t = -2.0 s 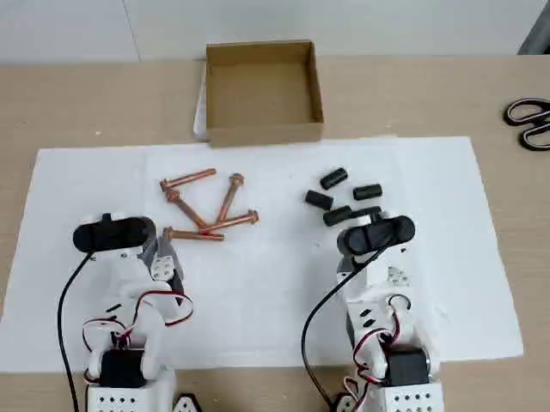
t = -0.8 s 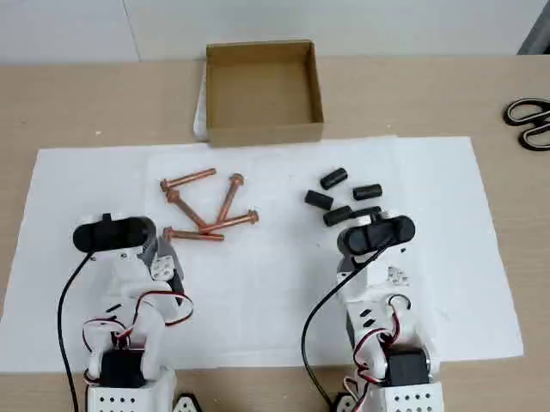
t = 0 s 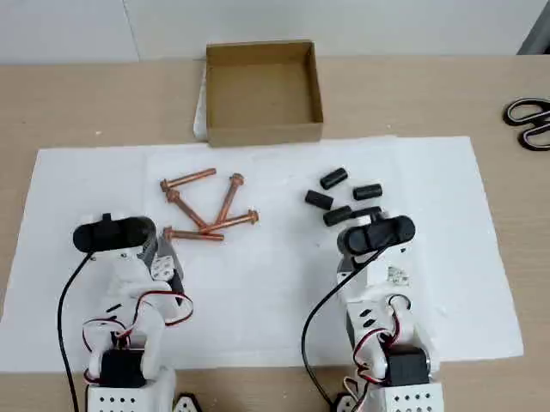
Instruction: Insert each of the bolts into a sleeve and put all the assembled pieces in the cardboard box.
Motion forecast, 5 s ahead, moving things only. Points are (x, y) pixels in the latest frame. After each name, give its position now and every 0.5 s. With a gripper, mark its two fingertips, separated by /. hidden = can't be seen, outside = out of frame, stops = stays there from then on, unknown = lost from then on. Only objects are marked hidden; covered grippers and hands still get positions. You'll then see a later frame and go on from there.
left gripper: (156, 238)/(162, 237) (156, 238)/(162, 237) (156, 238)/(162, 237) (156, 238)/(162, 237) (167, 238)/(173, 237) (157, 228)/(164, 228) (148, 185)/(157, 186) (160, 173)/(168, 175) (170, 180)/(178, 182) (174, 181)/(182, 184) (177, 183)/(184, 186)
right gripper: (347, 241)/(353, 239) (343, 242)/(349, 240) (336, 245)/(342, 243) (336, 245)/(342, 243) (336, 245)/(342, 243) (357, 235)/(364, 234) (368, 227)/(377, 225) (353, 225)/(368, 220) (337, 218)/(350, 203) (324, 212)/(336, 195) (318, 209)/(330, 191)

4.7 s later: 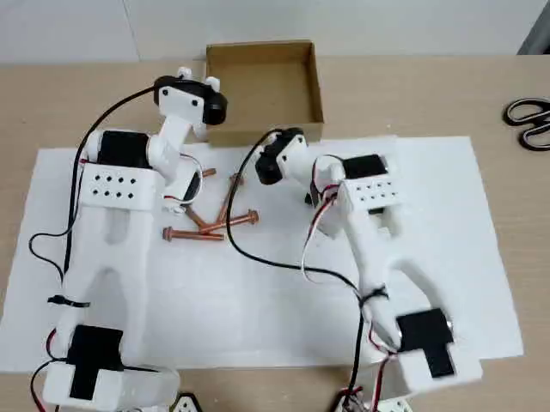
left gripper: (176, 182)/(184, 185) (177, 184)/(185, 186) (178, 185)/(186, 188) (178, 185)/(186, 188) (178, 185)/(186, 188) (178, 185)/(186, 188) (178, 196)/(186, 199) (178, 199)/(186, 202) (175, 190)/(184, 192) (173, 178)/(181, 180) (170, 174)/(182, 176)
right gripper: (319, 210)/(331, 191) (317, 209)/(330, 190) (315, 207)/(328, 189) (314, 207)/(326, 189) (314, 208)/(325, 190) (315, 208)/(324, 192) (315, 207)/(323, 192) (315, 207)/(323, 192) (328, 206)/(336, 191) (343, 204)/(351, 190) (358, 205)/(367, 191)

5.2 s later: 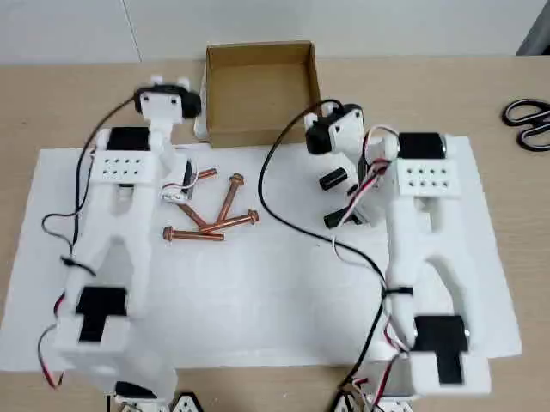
copper bolt: (229, 197) (229, 197) (229, 197) (229, 197) (229, 197) (231, 197) (235, 197) (237, 197) (240, 197) (240, 187) (231, 139)
black sleeve: hidden (368, 227) (382, 241) (381, 244) (380, 248) (380, 251) (380, 251) (380, 251) (380, 251) (376, 253) (374, 248)
left gripper: (171, 185)/(187, 187) (170, 187)/(193, 188) (199, 189)/(220, 194) (211, 182)/(233, 187) (218, 181)/(241, 187) (222, 186)/(243, 192) (230, 186)/(249, 192) (235, 187)/(249, 193) (238, 185)/(249, 189) (238, 174)/(249, 178) (227, 128)/(241, 130)
right gripper: (365, 208)/(375, 194) (367, 236)/(376, 221) (379, 250)/(388, 234) (378, 253)/(388, 238) (378, 257)/(387, 241) (377, 259)/(387, 244) (377, 259)/(387, 244) (377, 259)/(387, 244) (377, 259)/(387, 244) (373, 261)/(383, 245) (370, 259)/(383, 245)

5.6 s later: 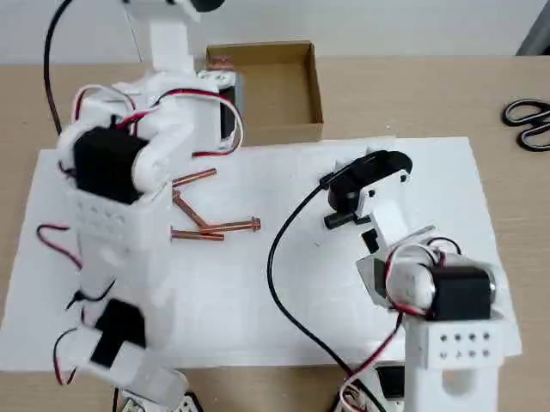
copper bolt: (220, 82) (188, 167) (192, 202) (208, 219) (226, 228) (238, 233) (231, 226) (229, 224) (232, 227) (260, 259) (267, 262)
black sleeve: (371, 242) (353, 223) (301, 239) (278, 262) (266, 267) (259, 270) (259, 270) (259, 270) (260, 270) (270, 277) (276, 278)
left gripper: (213, 72)/(230, 72) (168, 136)/(189, 133) (168, 179)/(189, 173) (183, 203)/(206, 195) (201, 210)/(225, 203) (213, 214)/(237, 208) (206, 209)/(230, 203) (204, 207)/(229, 201) (209, 209)/(233, 203) (240, 243)/(262, 239) (250, 241)/(272, 243)
right gripper: (366, 256)/(382, 245) (346, 236)/(364, 230) (290, 251)/(310, 244) (268, 273)/(290, 264) (255, 277)/(278, 266) (247, 280)/(271, 267) (248, 280)/(271, 267) (249, 281)/(271, 268) (249, 281)/(272, 268) (256, 288)/(278, 269) (261, 288)/(283, 269)

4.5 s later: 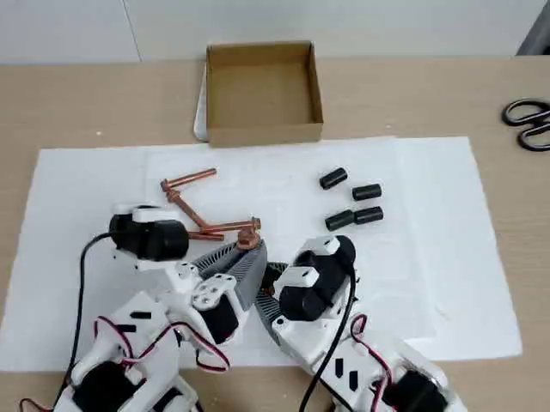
copper bolt: (260, 259) (267, 262) (266, 264) (266, 267) (302, 240) (343, 194) (321, 110) (305, 83) (300, 79) hidden hidden
black sleeve: (270, 277) (276, 278) (274, 276) (272, 274) (303, 242) (343, 202) (321, 114) (305, 83) (300, 79) hidden hidden
left gripper: (240, 243)/(262, 239) (250, 241)/(272, 243) (244, 228)/(278, 238) (238, 215)/(284, 233) (183, 130)/(233, 125) (167, 91)/(208, 76) (168, 105)/(205, 93) (167, 109)/(200, 100) (164, 115)/(197, 106) (163, 119)/(195, 109) (156, 121)/(191, 112)
right gripper: (256, 288)/(278, 269) (261, 288)/(283, 269) (260, 288)/(282, 268) (259, 288)/(282, 267) (291, 247)/(313, 242) (332, 212)/(352, 206) (312, 125)/(331, 120) (295, 93)/(314, 89) (290, 87)/(310, 83) (286, 87)/(318, 82) (303, 98)/(335, 99)

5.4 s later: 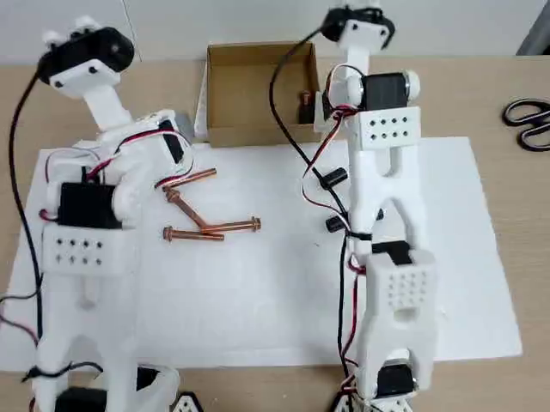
copper bolt: (306, 108) (306, 108) (306, 108) (306, 108) (306, 108) (306, 108) (306, 108) (304, 107) (295, 101) (298, 101) (300, 101)
black sleeve: (306, 114) (306, 114) (306, 114) (306, 114) (306, 114) (306, 114) (306, 114) (304, 113) (295, 107) (298, 107) (300, 106)
left gripper: (150, 123)/(187, 114) (155, 139)/(191, 131) (168, 147)/(205, 141) (173, 150)/(210, 146) (174, 154)/(211, 151) (174, 154)/(211, 151) (174, 154)/(211, 151) (174, 155)/(211, 152) (174, 160)/(210, 158) (169, 167)/(204, 165) (166, 171)/(200, 169)
right gripper: (320, 109)/(351, 115) (318, 143)/(345, 158) (322, 158)/(346, 177) (318, 165)/(342, 185) (317, 166)/(340, 186) (315, 165)/(336, 185) (319, 167)/(334, 185) (324, 169)/(335, 185) stops

